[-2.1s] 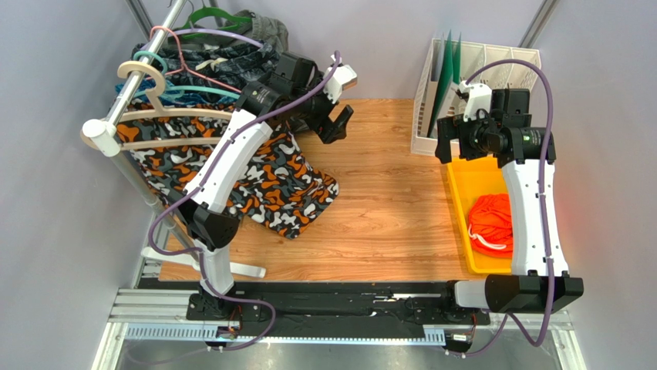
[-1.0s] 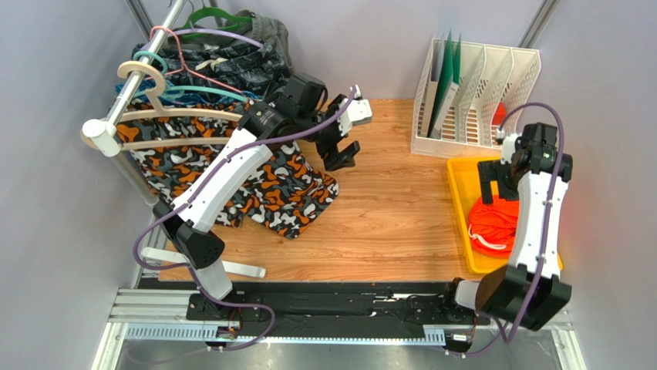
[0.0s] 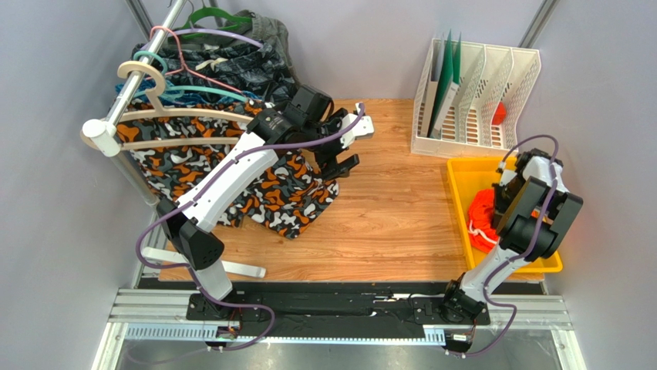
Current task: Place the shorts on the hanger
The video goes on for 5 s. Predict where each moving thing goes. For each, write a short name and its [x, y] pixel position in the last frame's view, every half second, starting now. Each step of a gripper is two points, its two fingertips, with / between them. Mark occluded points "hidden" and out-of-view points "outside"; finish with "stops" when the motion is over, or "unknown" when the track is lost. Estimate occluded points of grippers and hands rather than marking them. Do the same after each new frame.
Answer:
orange shorts: [493, 220] [476, 169] [404, 179] [385, 229] [381, 242] [381, 243] [384, 228] [388, 207] stops
robot's left gripper: [342, 146]/[349, 175] [341, 142]/[350, 171] [325, 121]/[340, 146] [326, 173]/[333, 197] [320, 150]/[328, 184] [319, 150]/[327, 184] [327, 153]/[333, 187] [353, 198]/[357, 224] [367, 204]/[380, 218] [365, 206]/[381, 216] [354, 209]/[369, 219]
robot's right gripper: [493, 226]/[493, 226] [483, 132]/[483, 132] [430, 143]/[436, 140] [409, 193]/[430, 179] [372, 223]/[379, 199] [363, 224]/[366, 206] [385, 162]/[385, 162] [409, 164]/[409, 164] [417, 163]/[417, 163] [419, 168]/[419, 168] [419, 173]/[419, 173]

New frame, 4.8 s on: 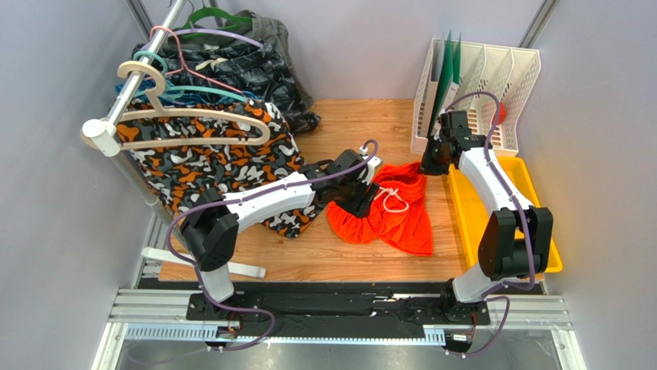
orange shorts: [386, 209] [386, 210] [386, 209] [392, 181] [390, 170] [387, 215] [382, 242] [380, 257] stops
robot's left gripper: [355, 206]/[369, 215] [369, 206]/[386, 215] [375, 211]/[375, 211] [351, 153]/[351, 153] [319, 144]/[319, 144] [317, 148]/[317, 148] [329, 177]/[329, 177] [330, 218]/[330, 218] [336, 203]/[335, 227] [301, 92]/[320, 130] [199, 26]/[244, 52]
robot's right gripper: [420, 172]/[420, 172] [419, 173]/[419, 173] [423, 171]/[423, 171] [438, 136]/[438, 136] [466, 113]/[466, 113] [472, 129]/[472, 129] [429, 171]/[429, 171] [422, 206]/[423, 206] [408, 205]/[429, 193] [370, 111]/[391, 91] [273, 147]/[281, 116]

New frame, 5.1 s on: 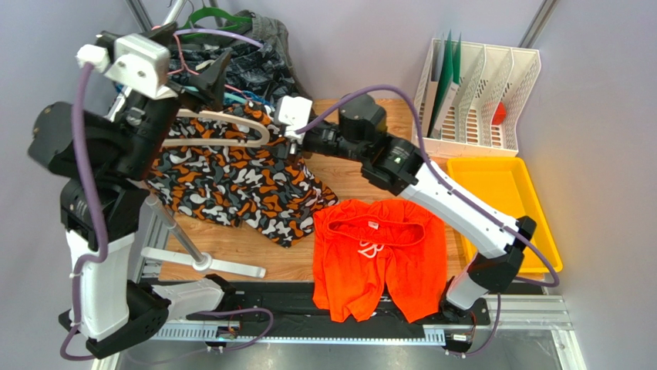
beige plastic hanger: [171, 122] [171, 122] [172, 119] [175, 110] [204, 106] [282, 125] [351, 193] [369, 213] [365, 221] [366, 217] [377, 208]
robot's left gripper: [180, 22]/[229, 46] [178, 36]/[226, 57] [175, 38]/[224, 59] [173, 33]/[223, 53] [187, 31]/[236, 53] [246, 44]/[282, 77] [313, 126]/[320, 161] [316, 182]/[316, 211] [316, 221]/[315, 230] [316, 225]/[316, 225] [325, 215]/[325, 215]
robot's right gripper: [263, 145]/[271, 116] [241, 143]/[245, 125] [242, 119]/[244, 113] [242, 115]/[244, 110] [282, 115]/[284, 109] [359, 136]/[362, 131] [418, 208]/[420, 204] [433, 230]/[435, 226] [428, 234]/[430, 230] [411, 250]/[421, 213] [381, 212]/[393, 183]

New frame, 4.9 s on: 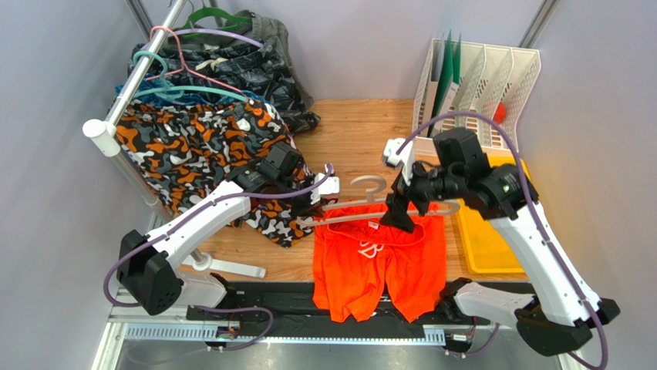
beige plastic hanger: [376, 208] [388, 207] [400, 197] [418, 191] [424, 221] [425, 229] [421, 233] [414, 230] [402, 218] [395, 215] [381, 212]
robot's left gripper: [324, 216]/[324, 216] [337, 216]/[337, 216] [346, 201]/[347, 212] [331, 200]/[334, 217] [327, 212]/[331, 226] [328, 220]/[332, 234] [328, 228]/[330, 233] [336, 219]/[336, 219] [343, 206]/[343, 206] [349, 199]/[349, 199] [355, 192]/[357, 206]
robot's right gripper: [381, 222]/[392, 190] [383, 197]/[388, 177] [389, 183]/[389, 182] [411, 183]/[411, 182] [412, 218]/[412, 217] [412, 223]/[412, 222] [407, 228]/[407, 227] [404, 229]/[404, 228] [390, 210]/[390, 209] [385, 206]/[386, 205] [375, 201]/[375, 200]

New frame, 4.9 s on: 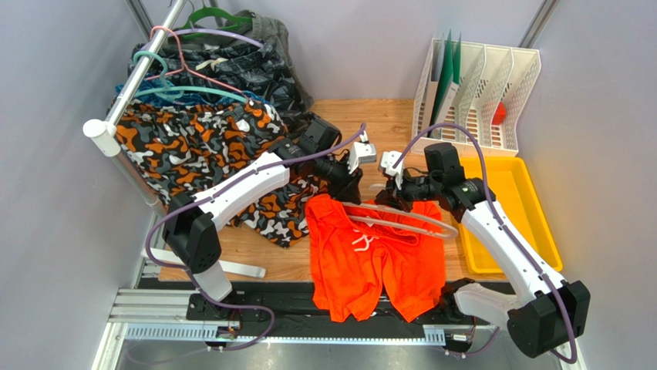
beige plastic hanger: [381, 212] [378, 211] [377, 200] [377, 176] [376, 168] [374, 165] [377, 170] [376, 182] [384, 183] [383, 186] [377, 188]
robot's left gripper: [359, 198]/[360, 202] [327, 181]/[326, 206] [339, 207]/[339, 207] [338, 186]/[338, 187] [338, 187]/[339, 188] [337, 186]/[338, 187] [332, 187]/[333, 189] [328, 198]/[328, 200] [335, 194]/[335, 196] [336, 195]/[336, 197] [332, 199]/[332, 201]
robot's right gripper: [375, 202]/[375, 201] [374, 202]/[374, 201] [376, 202]/[377, 196] [393, 208]/[409, 186] [388, 233]/[403, 213] [399, 220]/[409, 210] [441, 193]/[441, 193] [450, 197]/[451, 197] [463, 185]/[463, 185] [459, 187]/[459, 187] [431, 186]/[453, 175]

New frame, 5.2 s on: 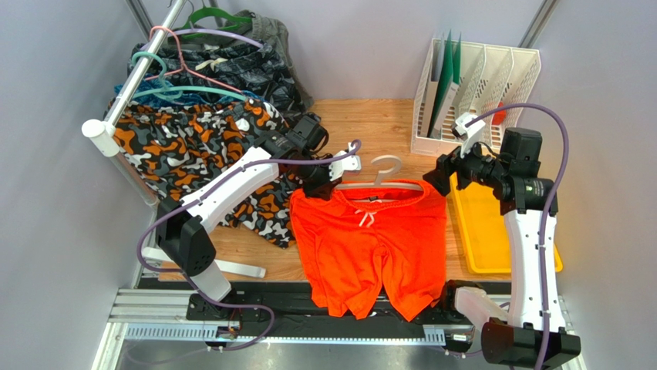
orange shorts: [371, 246] [368, 244] [364, 241] [340, 233] [298, 225] [282, 218] [274, 217] [243, 198] [233, 174] [225, 163] [224, 156]
beige plastic hanger: [375, 189] [369, 186] [362, 183] [322, 178] [264, 164] [251, 158] [240, 159] [207, 143] [186, 122] [172, 114] [169, 111]
robot's left gripper: [329, 197]/[330, 199] [323, 199]/[323, 201] [315, 180]/[318, 200] [272, 138]/[289, 176] [280, 151]/[283, 177] [291, 151]/[287, 173] [280, 153]/[279, 157] [238, 121]/[238, 125] [218, 90]/[220, 95] [192, 83]/[194, 88] [190, 85]/[193, 90]
robot's right gripper: [424, 177]/[443, 160] [381, 172]/[389, 151] [371, 155]/[371, 155] [327, 148]/[327, 147] [270, 135]/[270, 134] [260, 131]/[261, 130] [250, 134]/[255, 125] [269, 90]/[292, 66] [307, 71]/[336, 47] [328, 74]/[358, 48] [330, 80]/[361, 54]

